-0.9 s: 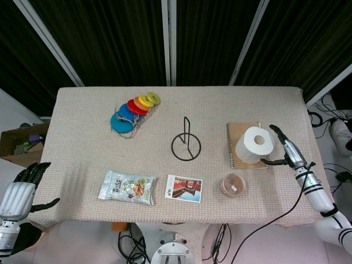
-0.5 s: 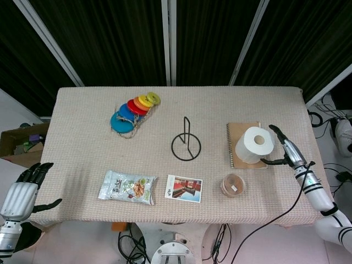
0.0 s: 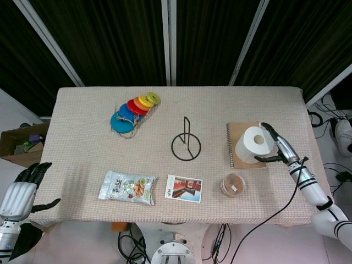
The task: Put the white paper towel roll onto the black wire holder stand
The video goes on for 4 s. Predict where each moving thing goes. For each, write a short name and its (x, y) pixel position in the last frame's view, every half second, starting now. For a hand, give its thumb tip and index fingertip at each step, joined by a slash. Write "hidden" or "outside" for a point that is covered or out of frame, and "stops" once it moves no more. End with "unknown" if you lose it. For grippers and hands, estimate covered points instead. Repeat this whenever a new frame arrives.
white paper towel roll: (254, 145) (254, 146) (254, 129) (229, 108) (199, 102) (187, 107) (184, 114) (185, 119) (188, 137)
left robot hand: (60, 199)/(52, 163) (59, 200)/(51, 164) (58, 199)/(49, 164) (57, 198)/(47, 162) (55, 198)/(45, 162) (53, 199)/(42, 162) stops
right robot hand: (255, 157)/(262, 124) (254, 157)/(257, 129) (256, 146)/(261, 109) (230, 128)/(235, 84) (199, 120)/(201, 76) (186, 123)/(187, 82) (183, 128)/(183, 89) (184, 133)/(185, 92) (194, 137)/(194, 91)

